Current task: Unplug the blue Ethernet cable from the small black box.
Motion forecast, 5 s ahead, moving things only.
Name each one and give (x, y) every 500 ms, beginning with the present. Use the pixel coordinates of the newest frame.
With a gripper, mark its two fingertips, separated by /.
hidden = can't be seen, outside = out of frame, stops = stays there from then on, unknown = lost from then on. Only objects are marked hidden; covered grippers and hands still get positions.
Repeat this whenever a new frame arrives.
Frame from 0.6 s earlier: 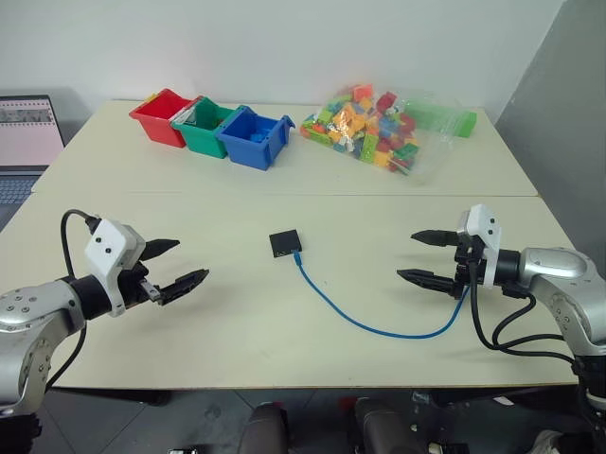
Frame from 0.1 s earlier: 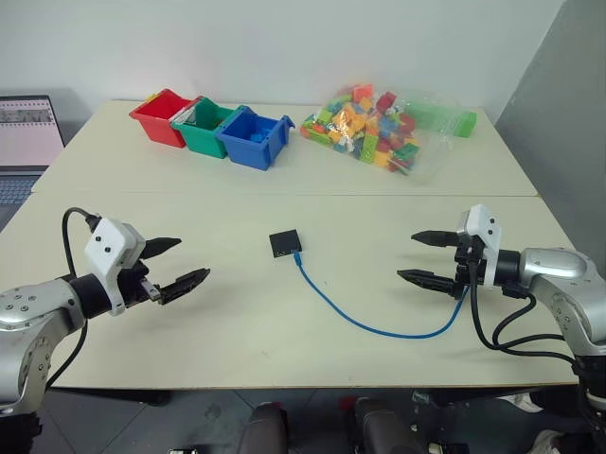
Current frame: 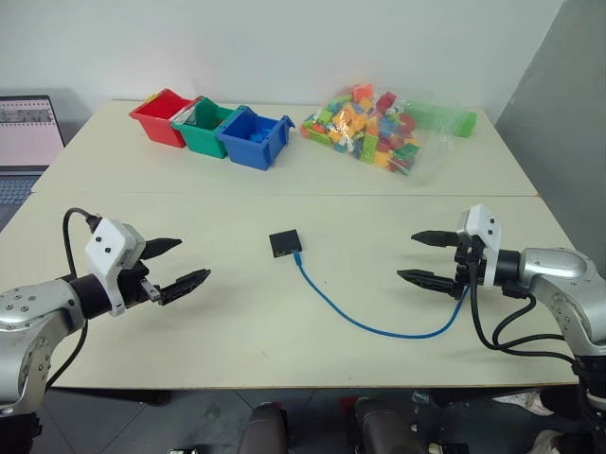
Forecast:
small black box: (285, 243) (284, 243) (282, 243) (284, 243) (286, 248) (253, 272) (241, 257) (247, 256) (248, 257) (255, 268) (261, 275)
blue Ethernet cable: (390, 334) (389, 334) (389, 334) (390, 334) (398, 331) (390, 315) (387, 299) (391, 302) (392, 300) (396, 309) (399, 314)
left gripper: (182, 241)/(211, 270) (189, 252)/(213, 286) (197, 264)/(214, 301) (202, 267)/(218, 304) (210, 257)/(227, 283) (242, 253)/(250, 274) (242, 253)/(252, 272) (245, 247)/(254, 260) (252, 247)/(256, 253) (260, 258)/(262, 264) (265, 265)/(266, 273)
right gripper: (411, 236)/(397, 271) (368, 242)/(354, 267) (325, 248)/(312, 262) (300, 250)/(292, 255) (306, 247)/(301, 254) (276, 255)/(276, 267) (267, 239)/(267, 252) (272, 237)/(272, 250) (274, 237)/(275, 251) (278, 241)/(279, 263) (283, 245)/(281, 274)

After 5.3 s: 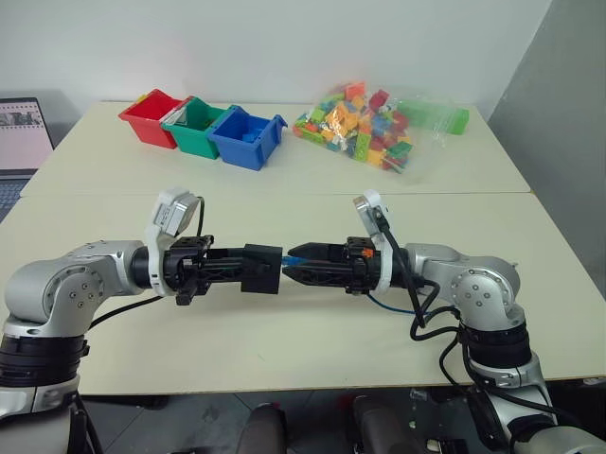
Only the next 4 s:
small black box: (261, 269) (260, 267) (260, 265) (257, 270) (249, 274) (239, 265) (220, 211) (211, 211) (207, 219)
blue Ethernet cable: (401, 310) (401, 307) (401, 303) (403, 305) (411, 311) (441, 312) (451, 311) stops
left gripper: (267, 259)/(268, 268) (266, 257)/(267, 266) (265, 256)/(266, 264) (263, 260)/(264, 268) (254, 264)/(255, 272) (245, 256)/(248, 263) (223, 202)/(227, 208) (213, 202)/(219, 208) (207, 208)/(225, 224)
right gripper: (287, 252)/(282, 270) (288, 249)/(281, 265) (288, 252)/(283, 261) (292, 258)/(287, 265) (305, 258)/(302, 265) (365, 225)/(360, 230) (357, 204)/(346, 219) (333, 209)/(321, 230) (321, 216)/(311, 238)

